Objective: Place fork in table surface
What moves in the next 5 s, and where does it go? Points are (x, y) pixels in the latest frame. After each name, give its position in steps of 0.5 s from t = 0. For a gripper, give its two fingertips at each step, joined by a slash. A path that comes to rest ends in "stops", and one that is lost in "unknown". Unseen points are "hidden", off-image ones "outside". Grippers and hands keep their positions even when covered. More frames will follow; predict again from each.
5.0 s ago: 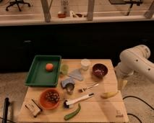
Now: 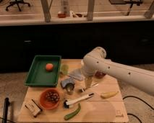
robot's right gripper: (87, 88)/(81, 72) (88, 84)/(82, 69) (89, 82)/(83, 68) (91, 78)/(85, 65) (93, 79)/(86, 65) (93, 82)/(87, 68) (92, 86)/(85, 72) (90, 89)/(84, 75) (89, 91)/(83, 77) (89, 93)/(83, 79) (87, 90)/(84, 84)

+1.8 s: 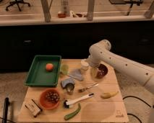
metal fork: (88, 88) (88, 88) (88, 88) (88, 88) (88, 88) (88, 88) (88, 88) (88, 87) (88, 86) (88, 83) (89, 80)
robot's right gripper: (93, 77)/(86, 64) (93, 81)/(86, 67) (92, 85)/(85, 71) (91, 88)/(85, 74) (89, 91)/(84, 76) (88, 92)/(83, 78) (87, 91)/(84, 82) (86, 87)/(86, 86) (86, 87)/(86, 86) (87, 86)/(87, 85) (89, 81)/(88, 80)

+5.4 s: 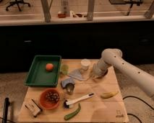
metal fork: (90, 78) (90, 79) (90, 80) (90, 85) (90, 92) (88, 99) (87, 104) (88, 108) (88, 108) (89, 108) (91, 108)
robot's right gripper: (90, 79)/(90, 78) (91, 79)/(91, 78) (90, 81)/(89, 80) (91, 85)/(90, 84) (92, 91)/(91, 90) (91, 98)/(90, 97) (90, 103)/(89, 103) (91, 107)/(90, 106) (92, 109)/(90, 106) (97, 112)/(86, 102) (100, 113)/(86, 100)

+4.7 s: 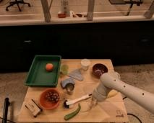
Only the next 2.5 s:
robot's right gripper: (99, 113)/(86, 100) (101, 113)/(86, 100) (102, 112)/(87, 99) (102, 111)/(87, 98) stops

